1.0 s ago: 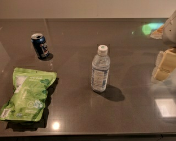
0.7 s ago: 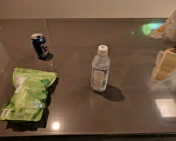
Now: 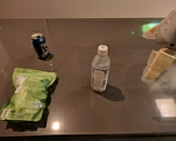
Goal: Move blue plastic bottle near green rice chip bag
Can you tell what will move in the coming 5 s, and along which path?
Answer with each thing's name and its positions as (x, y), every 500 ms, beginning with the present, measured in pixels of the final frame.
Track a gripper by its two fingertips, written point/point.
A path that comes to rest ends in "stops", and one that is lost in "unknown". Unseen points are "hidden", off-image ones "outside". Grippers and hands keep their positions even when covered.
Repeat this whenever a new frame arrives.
clear plastic bottle with blue label: (100, 70) (100, 70) (100, 70) (100, 70) (100, 70) (99, 69) (95, 64) (85, 60) (73, 60) (67, 63) (65, 65)
robot gripper: (143, 81)/(142, 36) (128, 81)/(128, 38) (117, 81)/(116, 41) (108, 80)/(107, 46) (102, 76)/(102, 51) (97, 71)/(97, 53) (92, 66)/(92, 50) (82, 61)/(82, 45) (70, 61)/(71, 45) (63, 64)/(64, 47) (61, 66)/(62, 50)

